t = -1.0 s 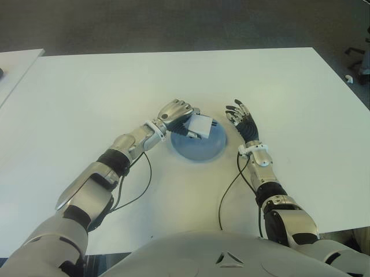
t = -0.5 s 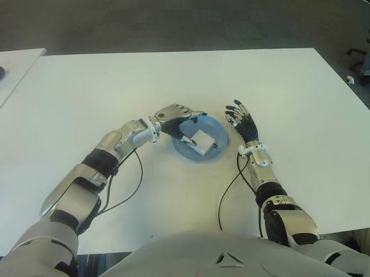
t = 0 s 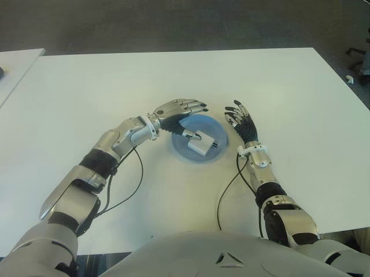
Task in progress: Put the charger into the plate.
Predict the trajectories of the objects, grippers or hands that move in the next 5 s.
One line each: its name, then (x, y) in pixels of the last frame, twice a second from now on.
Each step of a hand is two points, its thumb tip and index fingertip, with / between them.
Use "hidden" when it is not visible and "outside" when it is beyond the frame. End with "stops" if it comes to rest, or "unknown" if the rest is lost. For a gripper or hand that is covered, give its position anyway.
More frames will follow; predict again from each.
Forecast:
left robot hand: (201, 138)/(206, 105) (199, 130)/(203, 97) (187, 103)/(182, 68) (164, 95)/(155, 78) (164, 102)/(156, 87) (169, 114)/(163, 101) (168, 116)/(163, 103) (165, 114)/(159, 102) (161, 111)/(155, 100) (160, 109)/(153, 99) (159, 108)/(152, 99)
right robot hand: (225, 113)/(235, 100) (226, 113)/(235, 100) (226, 113)/(235, 100) (227, 115)/(236, 100) (228, 115)/(238, 100) (229, 115)/(239, 100) (230, 116)/(239, 101) (231, 117)/(241, 102) stops

